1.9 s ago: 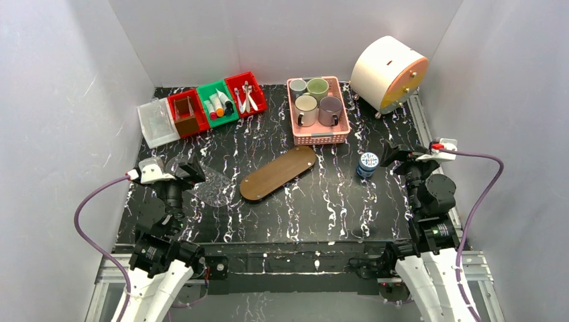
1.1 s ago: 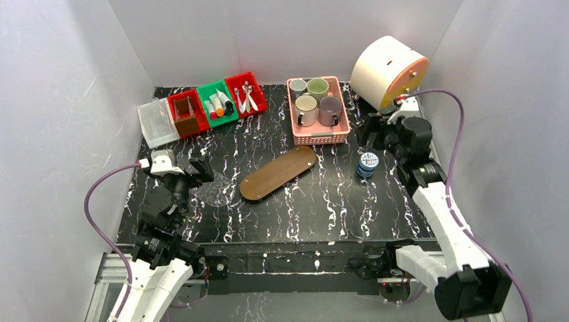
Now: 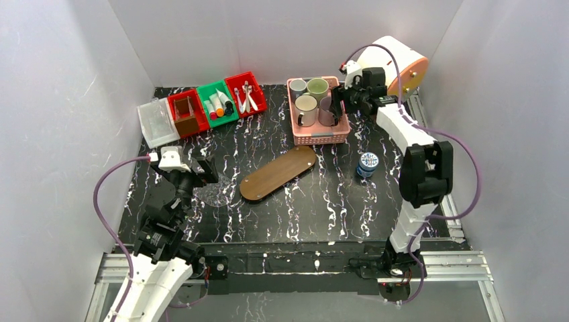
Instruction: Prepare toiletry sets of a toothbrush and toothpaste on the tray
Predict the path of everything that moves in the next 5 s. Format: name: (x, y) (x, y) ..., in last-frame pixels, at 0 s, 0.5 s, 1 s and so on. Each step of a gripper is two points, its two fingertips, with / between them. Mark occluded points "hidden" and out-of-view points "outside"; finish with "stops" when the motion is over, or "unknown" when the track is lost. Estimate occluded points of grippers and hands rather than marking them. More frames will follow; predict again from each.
purple mug: (330, 111) (330, 111) (329, 111) (328, 111) (330, 107) (330, 106) (321, 123) (309, 144) (301, 152) stops
robot's right gripper: (329, 109)/(344, 102) (317, 109)/(327, 103) (319, 113)/(326, 109) (319, 115)/(321, 113) (321, 114)/(323, 112) (323, 105)/(325, 103) (311, 127)/(313, 125) (297, 149)/(298, 147) (291, 156)/(292, 154) stops

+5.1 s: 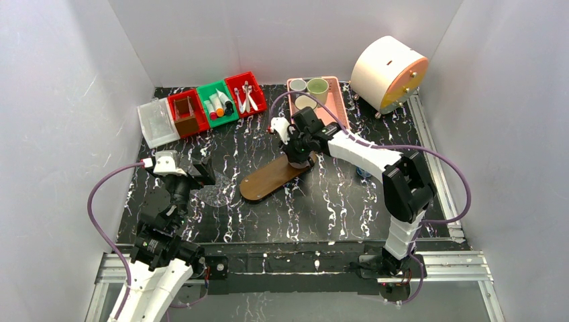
robot's left gripper: (180, 156)/(211, 155) (180, 156)/(211, 155) (180, 156)/(211, 155) (180, 156)/(211, 155) (180, 156)/(211, 155) (182, 156)/(212, 154) (185, 143)/(215, 137) (166, 126)/(192, 114) (143, 116)/(164, 102) (146, 109)/(162, 99) (152, 111)/(163, 104)
robot's right gripper: (289, 160)/(290, 157) (288, 162)/(290, 159) (289, 162)/(290, 159) (289, 163)/(291, 158) (287, 165)/(291, 155) (285, 154)/(298, 136) (303, 152)/(323, 136) (312, 148)/(336, 136) stops

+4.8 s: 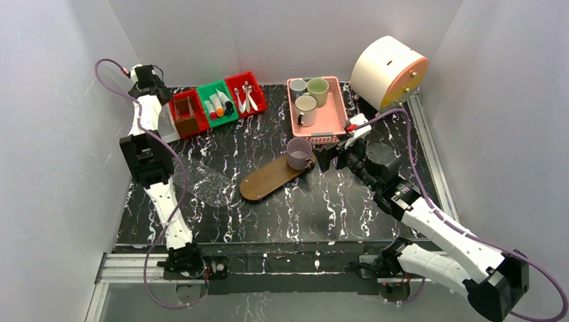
clear plastic toothbrush holder: (156, 119) (156, 119) (156, 119) (150, 105) (154, 91) (175, 89) (210, 100) (244, 122) (257, 133) (261, 136) (263, 139)
robot's left gripper: (150, 110)/(163, 100) (153, 110)/(160, 106) (154, 109)/(160, 105) (143, 96)/(150, 92) (138, 73)/(144, 67) (167, 80)/(170, 74) (201, 94)/(203, 89) (238, 118)/(241, 114) (249, 127)/(252, 123) (254, 128)/(258, 125) (258, 133)/(261, 131)
robot's right gripper: (313, 148)/(337, 135) (312, 150)/(335, 137) (311, 150)/(334, 138) (310, 153)/(332, 139) (309, 154)/(332, 141) (307, 152)/(329, 139) (296, 152)/(317, 140) (279, 145)/(297, 136) (268, 140)/(280, 137) (264, 141)/(272, 139) (267, 142)/(269, 141)

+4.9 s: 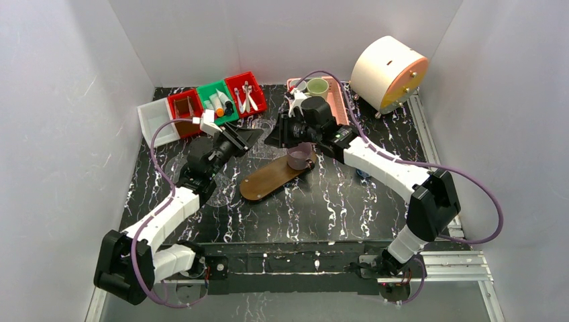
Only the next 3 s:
clear plastic toothbrush holder: (263, 139) (263, 139) (264, 148) (266, 159) (267, 168) (270, 172) (271, 175)
robot's left gripper: (258, 133)/(262, 130) (256, 136)/(260, 133) (239, 139)/(253, 134) (211, 151)/(231, 146) (203, 165)/(225, 158) (197, 167)/(219, 159) (199, 168)/(221, 161)
robot's right gripper: (265, 141)/(270, 140) (266, 143)/(268, 142) (268, 149)/(270, 147) (271, 162)/(271, 159) (273, 172)/(272, 170) stops

